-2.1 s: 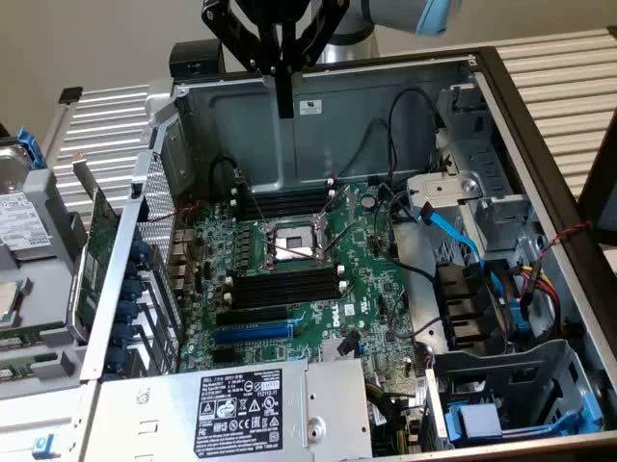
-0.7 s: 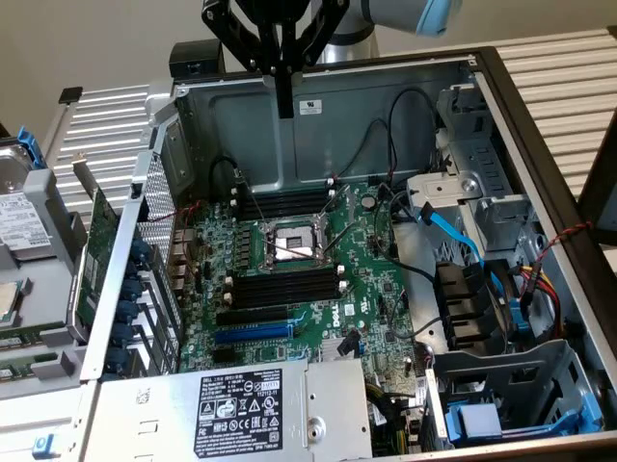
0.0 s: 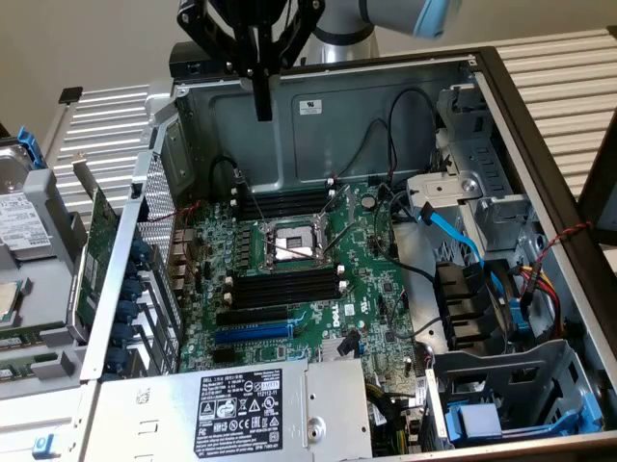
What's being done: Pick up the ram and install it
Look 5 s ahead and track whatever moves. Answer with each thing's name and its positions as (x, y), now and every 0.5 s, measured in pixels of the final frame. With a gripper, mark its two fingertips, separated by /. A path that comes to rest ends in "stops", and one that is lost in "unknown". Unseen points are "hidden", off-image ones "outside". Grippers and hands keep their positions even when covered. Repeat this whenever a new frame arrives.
black two-finger robot gripper: (261, 120)/(269, 120) (239, 123)/(246, 123) (216, 126)/(223, 126) (193, 130)/(201, 130) (169, 133)/(177, 133) (149, 136)/(157, 136) (130, 139)/(138, 138) (112, 142)/(120, 142) (94, 147)/(101, 147) (69, 153)/(78, 153) (46, 159)/(54, 159)

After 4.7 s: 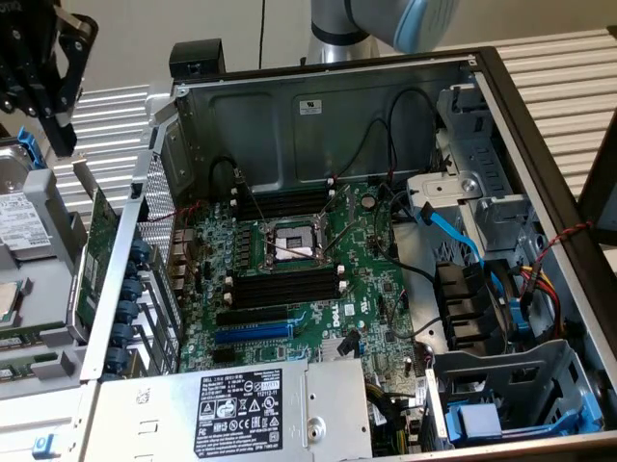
black two-finger robot gripper: (60, 156)/(68, 156) (36, 161)/(45, 161) (13, 167)/(21, 166) outside outside outside outside outside outside outside outside

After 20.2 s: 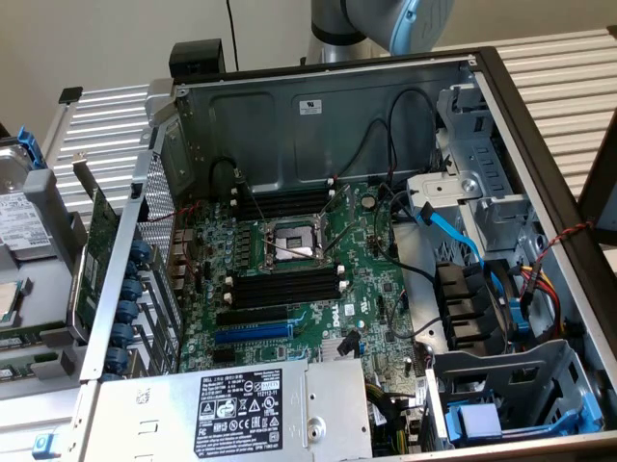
black two-finger robot gripper: outside outside outside outside outside outside outside (18, 325)/(4, 360) (21, 332)/(10, 368) (24, 339)/(14, 374) (25, 341)/(16, 376)

